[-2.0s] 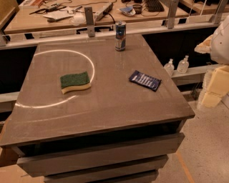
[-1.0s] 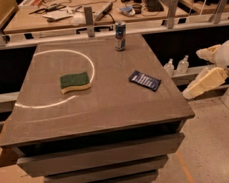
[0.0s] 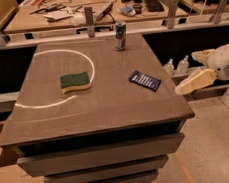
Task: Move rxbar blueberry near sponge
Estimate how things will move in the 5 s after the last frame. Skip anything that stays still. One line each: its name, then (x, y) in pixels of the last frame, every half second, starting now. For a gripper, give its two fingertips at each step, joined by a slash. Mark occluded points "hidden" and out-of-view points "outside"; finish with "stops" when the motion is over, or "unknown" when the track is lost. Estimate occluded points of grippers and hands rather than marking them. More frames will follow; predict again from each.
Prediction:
blue rxbar blueberry bar: (145, 80) (145, 80) (145, 80) (145, 80) (145, 80) (145, 80) (145, 80) (141, 82) (137, 83) (131, 79) (126, 78)
robot gripper: (177, 91)/(192, 55) (171, 90)/(188, 57) (164, 90)/(181, 58) (157, 92)/(173, 60) (150, 93)/(166, 62) (146, 93)/(161, 66) (141, 91)/(152, 73) (143, 85)/(147, 77) (143, 79)/(143, 77) (136, 74)/(137, 72) (127, 71)/(127, 69)

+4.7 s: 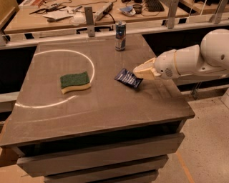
blue rxbar blueberry bar: (129, 78) (124, 78) (119, 78) (116, 78) stops
robot gripper: (134, 73)/(135, 70) (123, 71)/(124, 69) (112, 69)/(113, 67) (106, 70)/(109, 64) (109, 76)/(118, 61) (112, 82)/(127, 57) (112, 86)/(131, 58) (111, 88)/(130, 62) (111, 86)/(124, 67) (111, 83)/(119, 71) (112, 81)/(118, 72)

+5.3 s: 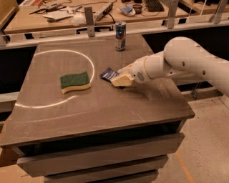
blue rxbar blueberry bar: (115, 78) (115, 78) (115, 78) (109, 74) (99, 75) (89, 80) (82, 82) (88, 85) (91, 86) stops
green and yellow sponge: (76, 83) (76, 83) (76, 83) (76, 83) (76, 83) (74, 83) (69, 84) stops
robot gripper: (112, 81)/(118, 72) (112, 81)/(118, 72) (112, 81)/(118, 72) (106, 77)/(112, 67) (97, 79)/(102, 69) (87, 84)/(92, 73) (81, 87)/(85, 75) (82, 92)/(90, 70) (91, 90)/(104, 62) (102, 86)/(121, 54) (118, 82)/(142, 48)

